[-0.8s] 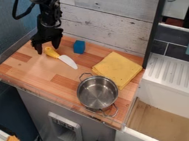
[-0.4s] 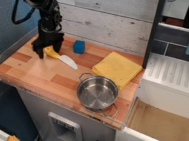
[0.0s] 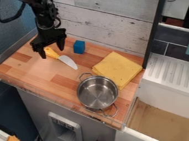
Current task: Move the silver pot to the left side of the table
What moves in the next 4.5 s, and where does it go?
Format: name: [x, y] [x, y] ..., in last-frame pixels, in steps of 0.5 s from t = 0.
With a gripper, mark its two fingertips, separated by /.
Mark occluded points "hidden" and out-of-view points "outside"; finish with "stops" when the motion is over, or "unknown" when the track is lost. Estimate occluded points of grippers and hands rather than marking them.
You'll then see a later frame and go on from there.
silver pot: [98, 94] [98, 94] [98, 94] [98, 94] [100, 94] [90, 84] [77, 77] [59, 71] [42, 65] [27, 60]
black robot gripper: [44, 58]/[61, 50] [58, 72]/[78, 65] [69, 83]/[91, 79] [71, 91]/[93, 89] [80, 97]/[87, 102] [69, 90]/[75, 91] [56, 85]/[62, 83] [40, 82]/[46, 78] [24, 79]/[31, 73] [11, 76]/[18, 69]

